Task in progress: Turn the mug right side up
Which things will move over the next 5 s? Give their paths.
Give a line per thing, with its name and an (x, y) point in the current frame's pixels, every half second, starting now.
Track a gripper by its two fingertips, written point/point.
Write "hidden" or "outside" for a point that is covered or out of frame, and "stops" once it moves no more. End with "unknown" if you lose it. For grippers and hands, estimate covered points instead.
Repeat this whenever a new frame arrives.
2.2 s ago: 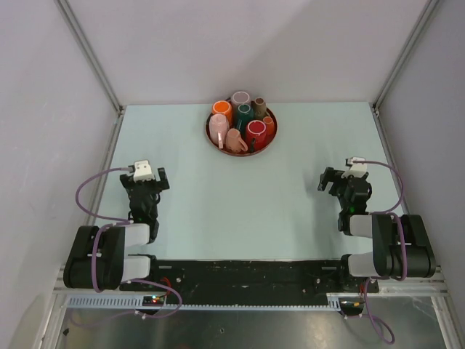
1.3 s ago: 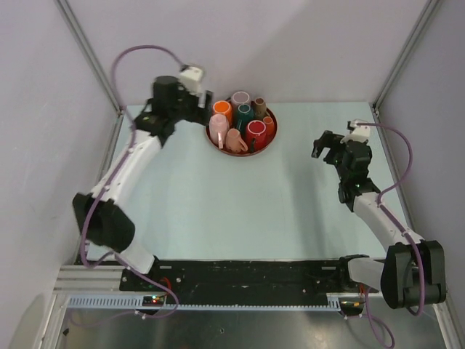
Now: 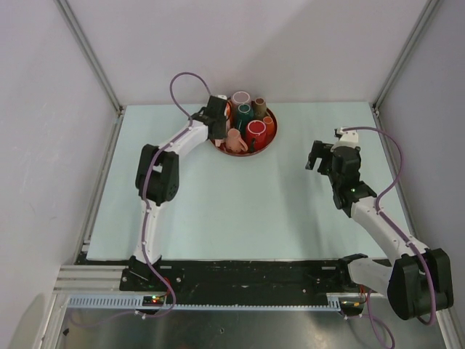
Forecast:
large light pink mug: (220, 129) (218, 110) (223, 99) (240, 102) (308, 136) (369, 203) (380, 220) stops
robot's left gripper: (218, 136)/(218, 136) (204, 125)/(204, 125) (224, 110)/(225, 110) (234, 116)/(235, 116) (203, 124)/(224, 125) (187, 123)/(209, 125) (183, 124)/(205, 126) (202, 131)/(225, 132) (224, 143)/(246, 143) (225, 143)/(238, 142) (221, 142)/(231, 141)
robot's right gripper: (310, 155)/(335, 158) (281, 137)/(303, 136) (245, 114)/(256, 117) (245, 109)/(246, 110) (309, 133)/(309, 133) (367, 205)/(368, 206) (369, 211)/(373, 216) (373, 189)/(395, 208) (355, 174)/(381, 188) (353, 172)/(380, 185) (346, 171)/(372, 182)

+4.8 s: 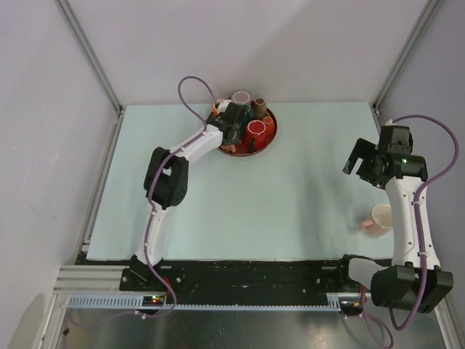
salmon pink mug: (230, 140) (228, 139) (227, 138) (227, 103) (248, 92) (271, 123) (323, 195) (335, 219) stops
robot's left gripper: (221, 142)/(232, 141) (222, 146)/(230, 144) (225, 146)/(225, 146) (222, 115)/(222, 116) (246, 113)/(246, 113) (232, 118)/(250, 120) (200, 125)/(223, 129) (196, 133)/(220, 137) (210, 135)/(231, 143) (247, 138)/(260, 146) (248, 137)/(256, 140)
robot's right gripper: (347, 171)/(374, 183) (344, 171)/(370, 182) (340, 169)/(367, 179) (281, 135)/(301, 139) (256, 94)/(264, 100) (276, 102)/(276, 102) (325, 190)/(326, 190) (326, 212)/(328, 213) (321, 202)/(341, 213) (325, 181)/(350, 193) (326, 180)/(351, 192)

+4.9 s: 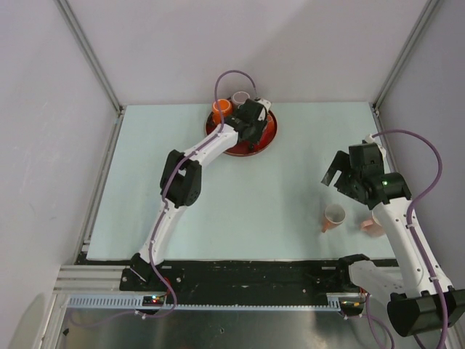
red mug: (256, 135) (257, 135) (259, 135) (277, 104) (283, 103) (278, 149) (273, 201) (277, 215) stops
robot's left gripper: (248, 135)/(257, 139) (248, 142)/(251, 143) (251, 143)/(252, 144) (265, 117)/(266, 117) (273, 120)/(274, 120) (226, 126)/(245, 131) (177, 125)/(201, 132) (177, 125)/(201, 132) (205, 117)/(225, 126) (229, 128)/(243, 133) (235, 125)/(236, 126)
robot's right gripper: (326, 180)/(351, 193) (327, 176)/(352, 188) (314, 167)/(339, 176) (284, 122)/(300, 130) (285, 103)/(290, 106) (283, 139)/(283, 140) (256, 211)/(257, 211) (269, 220)/(270, 220) (262, 217)/(278, 215) (263, 204)/(286, 201) (271, 195)/(294, 193)

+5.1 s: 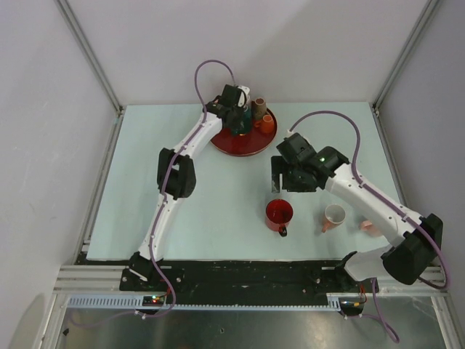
dark green mug: (242, 120) (238, 125) (235, 131) (236, 132) (250, 91) (257, 89) (250, 137) (236, 205) (237, 209) stops
robot's left gripper: (235, 126)/(235, 126) (229, 135)/(229, 135) (224, 137)/(231, 139) (228, 139)/(230, 139) (241, 101)/(243, 101) (251, 108)/(252, 108) (182, 122)/(204, 126) (139, 127)/(164, 132) (140, 128)/(165, 133) (174, 114)/(191, 127) (203, 105)/(211, 123)
robot's right gripper: (275, 190)/(298, 190) (277, 188)/(300, 188) (276, 188)/(299, 188) (276, 181)/(300, 182) (267, 113)/(283, 120) (264, 89)/(265, 91) (249, 126)/(250, 126) (227, 212)/(228, 211) (228, 214)/(229, 214) (217, 219)/(237, 205) (232, 184)/(255, 172)

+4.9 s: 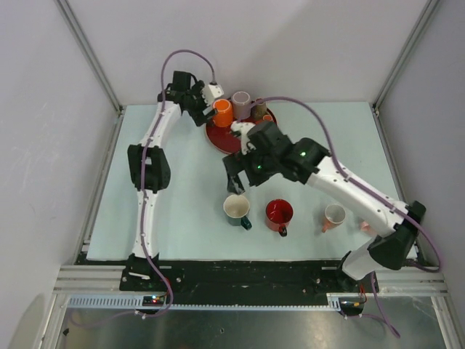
large orange mug: (222, 113) (222, 113) (224, 113) (229, 115) (224, 94) (230, 83) (235, 87) (206, 139) (194, 206) (194, 210) (192, 213)
robot's left gripper: (200, 103)/(209, 121) (206, 106)/(212, 122) (211, 120)/(214, 130) (214, 126)/(214, 126) (212, 122)/(212, 122) (226, 103)/(226, 103) (232, 110)/(233, 110) (137, 116)/(160, 114) (116, 123)/(142, 122) (117, 124)/(142, 123) (123, 124)/(148, 125)
robot's right gripper: (229, 189)/(251, 176) (237, 177)/(261, 167) (239, 175)/(262, 164) (240, 175)/(263, 164) (250, 158)/(272, 157) (243, 95)/(254, 101) (235, 78)/(235, 78) (200, 121)/(201, 121) (189, 216)/(189, 215) (188, 219)/(188, 219) (180, 232)/(189, 214)

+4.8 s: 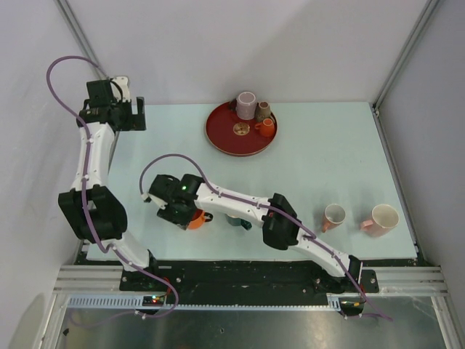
small orange cup: (266, 127) (266, 127) (266, 127) hidden hidden hidden (264, 137) (264, 137) (263, 137) (259, 139) (248, 129)
lilac mug: (246, 105) hidden hidden (246, 105) (245, 107) (243, 113) stops
small brown cup: (263, 111) hidden hidden (263, 111) (263, 113) (261, 120) (261, 121) hidden hidden hidden hidden
round dark red tray: (241, 128) (241, 128) (241, 128) (241, 128) (241, 130) (239, 137) stops
robot's left gripper: (119, 125)/(144, 125) (126, 124)/(151, 126) (128, 128)/(152, 131) (130, 131)/(154, 134) (130, 131)/(155, 134) (131, 131)/(155, 134) (134, 131)/(158, 135) (139, 131)/(163, 136) (141, 132)/(164, 138) (142, 133)/(165, 138) (147, 129)/(170, 134)
robot's right gripper: (184, 227)/(189, 218) (178, 200)/(192, 183) (223, 143)/(238, 130) (224, 161)/(237, 147) (227, 167)/(237, 156) (227, 180)/(235, 167) (247, 132)/(264, 120) (261, 140)/(276, 130) (260, 146)/(272, 135) (259, 145)/(266, 136) (255, 147)/(263, 138)

